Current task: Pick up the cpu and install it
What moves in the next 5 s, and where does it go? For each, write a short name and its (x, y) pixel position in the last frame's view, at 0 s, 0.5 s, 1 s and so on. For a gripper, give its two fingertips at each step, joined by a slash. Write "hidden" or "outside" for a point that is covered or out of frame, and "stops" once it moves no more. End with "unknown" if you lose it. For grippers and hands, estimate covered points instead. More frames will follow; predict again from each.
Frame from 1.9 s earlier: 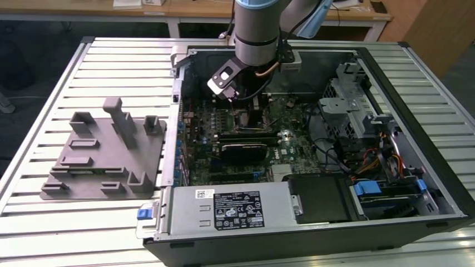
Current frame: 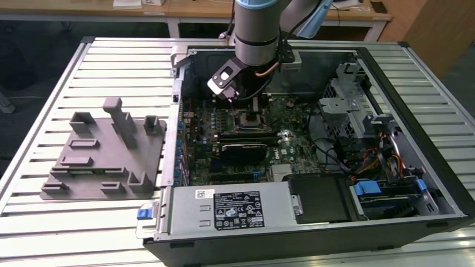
gripper: (250, 121)/(250, 121) (250, 122)/(250, 122) (250, 123)/(250, 123) (250, 123)/(250, 123) (250, 123)/(250, 123) (250, 121)/(250, 121) (251, 116)/(251, 116) (252, 110)/(252, 110) stops

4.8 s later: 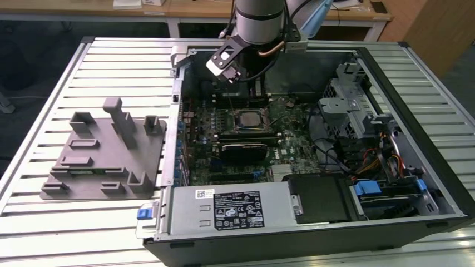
gripper: (252, 109)/(252, 109) (252, 109)/(252, 109) (255, 109)/(255, 109) (261, 109)/(261, 109) (263, 109)/(263, 109) (263, 107)/(263, 107) stops

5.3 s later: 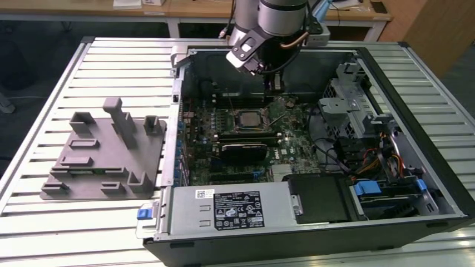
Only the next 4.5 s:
gripper: (267, 104)/(267, 104) (268, 104)/(268, 104) (271, 104)/(271, 104) (275, 104)/(275, 104) (279, 104)/(279, 104) (284, 104)/(284, 104) (289, 104)/(289, 104) (291, 105)/(291, 105) (292, 107)/(291, 107) (291, 110)/(291, 110)

